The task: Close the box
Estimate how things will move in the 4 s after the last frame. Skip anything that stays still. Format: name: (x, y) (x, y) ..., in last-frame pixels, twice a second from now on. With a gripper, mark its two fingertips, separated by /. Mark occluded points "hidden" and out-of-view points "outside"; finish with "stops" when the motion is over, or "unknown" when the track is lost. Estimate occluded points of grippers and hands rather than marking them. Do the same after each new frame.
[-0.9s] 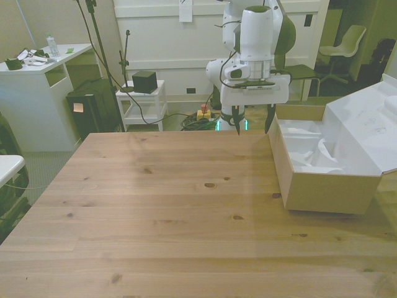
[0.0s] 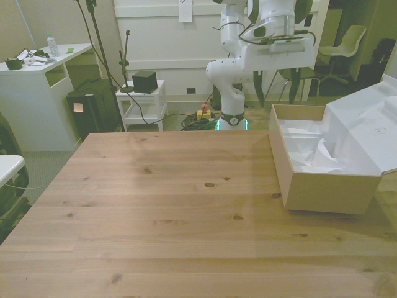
brown cardboard box with hinged lid: (335, 149) (335, 149) (335, 149) (335, 149) (335, 149) (335, 147) (334, 146) (326, 153) (321, 157)
robot gripper: (262, 107)/(291, 104) (290, 86)/(314, 84) (311, 69)/(332, 68) outside outside outside outside outside (225, 114)/(254, 124)

